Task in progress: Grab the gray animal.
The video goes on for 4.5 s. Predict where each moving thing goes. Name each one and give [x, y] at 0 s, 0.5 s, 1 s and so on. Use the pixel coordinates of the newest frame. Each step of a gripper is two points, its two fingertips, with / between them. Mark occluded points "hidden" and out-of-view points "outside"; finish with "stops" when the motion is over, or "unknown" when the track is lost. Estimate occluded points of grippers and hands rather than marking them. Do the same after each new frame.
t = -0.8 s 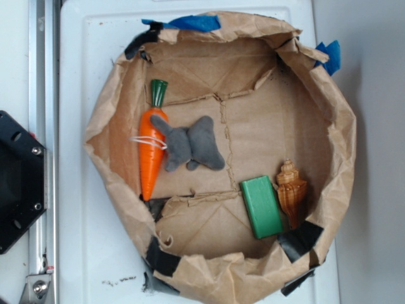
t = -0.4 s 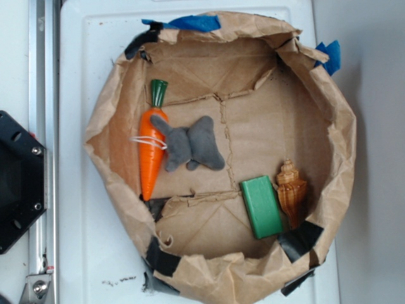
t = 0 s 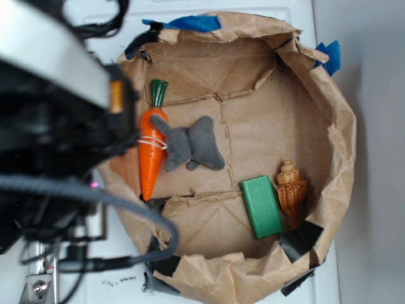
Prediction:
gray plush animal: [189, 144] [189, 144] [189, 144] [189, 144] [191, 143] [199, 138] [211, 123] [212, 119] [208, 116] [202, 110]
orange toy carrot: [153, 141] hidden hidden hidden [139, 147] stops
robot's right gripper: [90, 106]/[90, 203] [152, 93]/[154, 179] [158, 97]/[161, 176] [154, 122]/[161, 182] [164, 124]/[170, 179] [183, 109]/[192, 163] [196, 104]/[204, 150] [199, 109]/[205, 141] [196, 110]/[201, 141] [183, 90]/[189, 130]

